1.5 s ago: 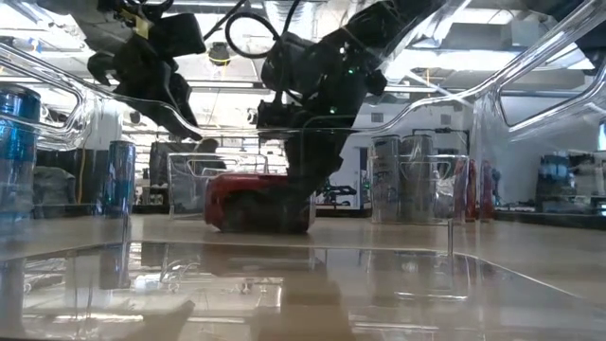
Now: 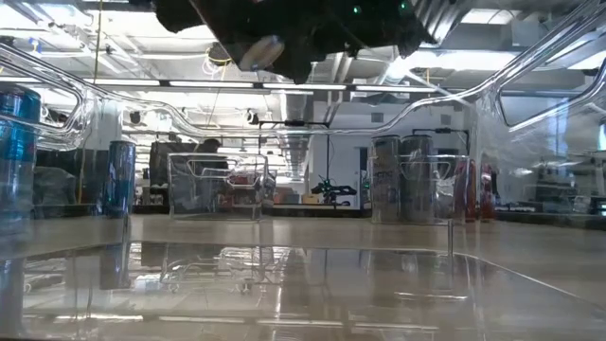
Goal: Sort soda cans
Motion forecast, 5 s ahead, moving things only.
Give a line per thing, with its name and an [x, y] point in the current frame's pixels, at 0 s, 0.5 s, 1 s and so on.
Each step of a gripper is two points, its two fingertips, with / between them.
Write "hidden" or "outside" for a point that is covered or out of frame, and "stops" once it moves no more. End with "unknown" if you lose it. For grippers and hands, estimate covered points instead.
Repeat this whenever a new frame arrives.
red soda can: [241, 30] [238, 29] [235, 28] [232, 27] [220, 88] [215, 149] [226, 178] [226, 182] [226, 186] stops
robot's left gripper: [231, 15]/outside outside outside [225, 4]/outside [215, 79]/[230, 74] [207, 138]/[226, 138] [222, 163]/[240, 165] [220, 169]/[241, 173] [219, 148]/[242, 150] [222, 68]/[240, 57] [237, 37]/[244, 11]
robot's right gripper: [235, 21]/[237, 54] [233, 6]/[234, 42] [233, 1]/[233, 40] [248, 50]/[249, 95] [252, 62]/[255, 106] [253, 69]/[257, 110] [262, 90]/[266, 126] [266, 96]/[270, 131] [261, 86]/[265, 122] [326, 60]/[333, 82] [422, 63]/[437, 65]

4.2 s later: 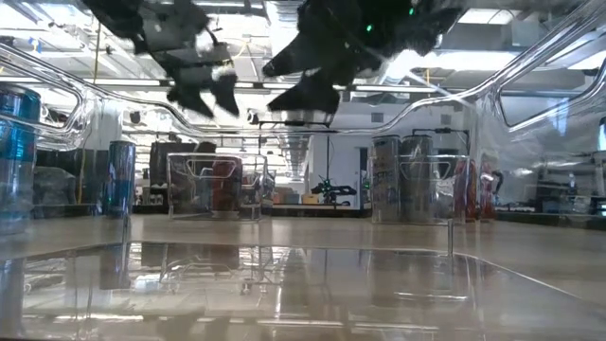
red soda can: [474, 190] [474, 190] [474, 190] [474, 190] [474, 190] [474, 190] [474, 190] [474, 190] [474, 190] [491, 157] [508, 123]
robot's left gripper: [214, 113]/[238, 111] [227, 50]/[239, 33] [240, 34]/[247, 7] [240, 33]/[247, 8] [238, 45]/[248, 26] [248, 80]/[263, 68] [250, 79]/[265, 64] stops
robot's right gripper: [270, 72]/[275, 107] [366, 52]/[376, 67] [445, 84]/[466, 82] [458, 126]/[484, 123] [464, 130]/[490, 129] [467, 131]/[491, 132] [455, 148]/[481, 148] [457, 173]/[487, 171] [459, 184]/[482, 182] [480, 153]/[501, 152] [523, 97]/[543, 107]

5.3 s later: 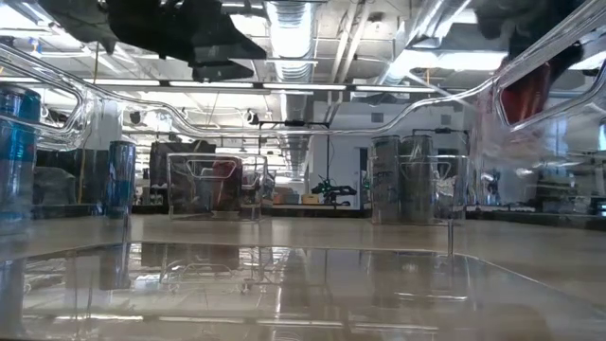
red soda can: [518, 102] [417, 128] [339, 155] [310, 177] [307, 180] [306, 182] [306, 182] [306, 182] [306, 182] [306, 182] [305, 155]
robot's left gripper: [252, 74]/[264, 57] [242, 77]/[250, 57] [239, 82]/[245, 61] [243, 91]/[249, 69] [245, 94]/[252, 73] [252, 74]/[256, 45] [275, 93]/[281, 70] [300, 100]/[307, 80] [319, 134]/[323, 116] [310, 150]/[314, 137] [306, 141]/[311, 129]
robot's right gripper: [508, 88]/[523, 103] [407, 109]/[415, 120] [338, 150]/[340, 150] [311, 164]/[310, 164] [302, 159]/[301, 159] [315, 79]/[313, 97] [384, 48]/[382, 77] [420, 45]/[414, 84] [423, 58]/[417, 96] stops

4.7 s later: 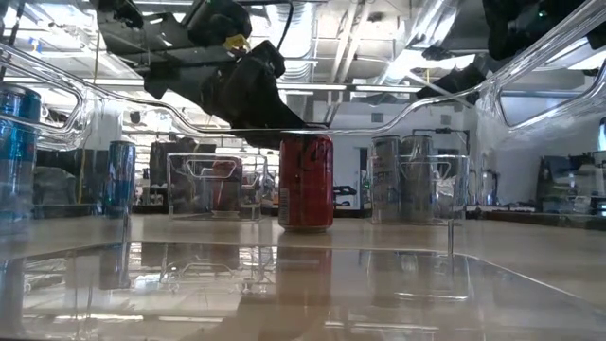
red soda can: [306, 182] [305, 137] [287, 79] [270, 126] [255, 165] [255, 173] [254, 181] [253, 188] stops
robot's left gripper: [309, 152]/[312, 142] [306, 108]/[314, 95] [281, 58]/[294, 48] [261, 105]/[277, 102] [253, 140]/[269, 139] [257, 162]/[273, 162] [255, 162]/[275, 163] [245, 112]/[263, 109] [229, 74]/[243, 66] [223, 76]/[235, 67] [197, 84]/[209, 72]
robot's right gripper: [423, 58]/[417, 96] [423, 58]/[417, 97] [424, 60]/[418, 98] [424, 61]/[419, 99] [425, 63]/[419, 101] [425, 65]/[420, 102] [426, 66]/[421, 103] [419, 58]/[416, 96] [402, 51]/[401, 81] [382, 84]/[381, 109] [382, 75]/[377, 103]

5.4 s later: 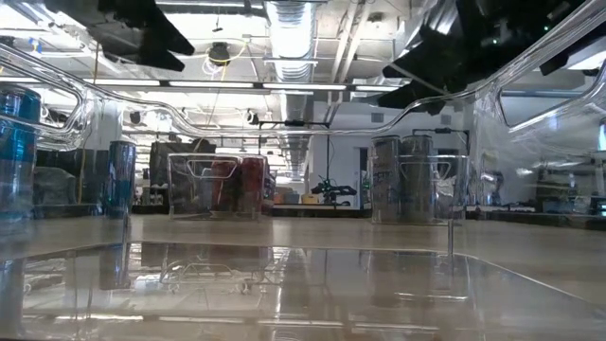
robot's left gripper: [184, 66]/[193, 50] [168, 74]/[175, 62] [139, 106]/[134, 82] outside outside outside outside outside outside outside outside
robot's right gripper: [384, 73]/[378, 104] [388, 68]/[380, 102] [386, 66]/[379, 100] [386, 65]/[379, 101] [387, 62]/[382, 100] [385, 72]/[382, 109] [356, 113]/[361, 142] [351, 112]/[357, 140] stops

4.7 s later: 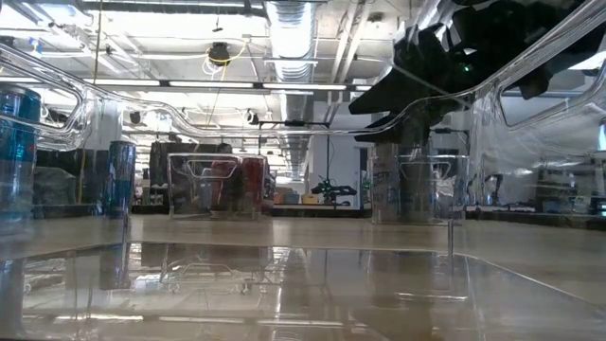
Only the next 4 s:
red soda can: hidden hidden hidden hidden hidden [182, 63] [192, 84] [204, 111] [216, 139]
robot's left gripper: outside outside outside outside outside [163, 29]/[172, 10] [209, 73]/[223, 66] [213, 92]/[230, 87] [211, 116]/[228, 114]

